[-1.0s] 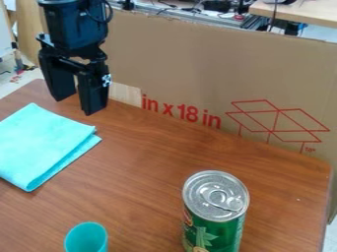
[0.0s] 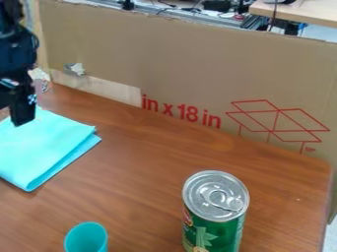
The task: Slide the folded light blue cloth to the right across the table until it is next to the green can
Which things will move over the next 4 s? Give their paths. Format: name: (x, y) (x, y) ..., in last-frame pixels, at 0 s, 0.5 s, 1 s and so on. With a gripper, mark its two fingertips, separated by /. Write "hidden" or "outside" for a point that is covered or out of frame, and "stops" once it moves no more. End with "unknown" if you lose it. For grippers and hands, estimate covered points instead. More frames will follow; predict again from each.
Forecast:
folded light blue cloth: (32, 146) (32, 146) (32, 146) (42, 153) (90, 176) (136, 192) (133, 193) stops
black robot gripper: (0, 113)/(22, 124) (2, 119)/(23, 133) (12, 135)/(35, 148) (26, 148)/(47, 160) (75, 168)/(96, 184) (118, 184)/(146, 197) (100, 166)/(129, 174) (80, 131)/(109, 141) (73, 117)/(102, 128)

